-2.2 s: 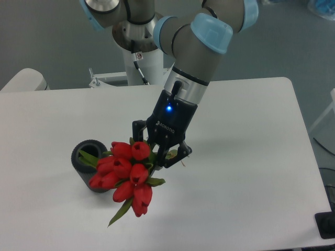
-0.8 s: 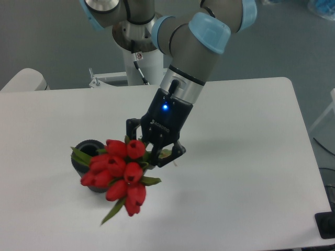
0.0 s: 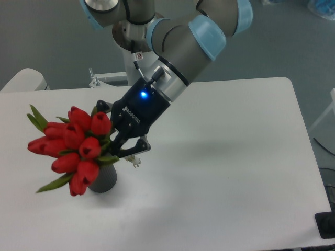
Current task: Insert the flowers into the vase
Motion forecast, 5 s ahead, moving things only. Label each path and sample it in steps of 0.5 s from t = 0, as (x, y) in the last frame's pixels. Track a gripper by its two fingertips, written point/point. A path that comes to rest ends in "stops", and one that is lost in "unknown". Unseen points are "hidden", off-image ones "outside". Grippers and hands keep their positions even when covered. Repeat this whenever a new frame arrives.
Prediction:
red tulip bouquet: (82, 150) (59, 128) (46, 114) (41, 115) (39, 120) (42, 126) (44, 132) (47, 138) (51, 142) (54, 144) (56, 143)
gripper: (93, 165)/(86, 157) (72, 149)/(66, 140) (51, 134)/(46, 125) (44, 132)/(40, 124) (43, 137)/(40, 130) (47, 144)/(44, 138) (49, 146)/(46, 139) (51, 149)/(48, 143) (57, 155)/(54, 149) (61, 156)/(58, 150) (62, 153)/(60, 147)

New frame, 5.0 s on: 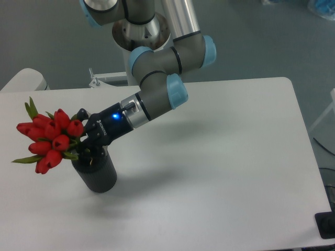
red tulip bouquet: (56, 143) (58, 145) (63, 147) (71, 148) (79, 151) (83, 151) (87, 152) stops
gripper: (62, 153)/(60, 147) (65, 156)/(62, 149) (68, 160)/(64, 151) (75, 163)/(68, 149) (83, 168)/(70, 141) (88, 169)/(73, 138) (93, 170)/(77, 140) (95, 169)/(79, 140) (96, 169)/(80, 140) (112, 160)/(95, 133) (135, 157)/(115, 132)

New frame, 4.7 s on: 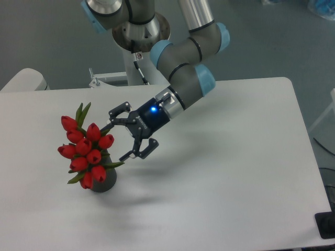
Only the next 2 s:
gripper: (121, 160)/(103, 134) (157, 158)/(135, 135) (216, 154)/(188, 138) (283, 131)/(252, 118) (299, 121)/(272, 103)

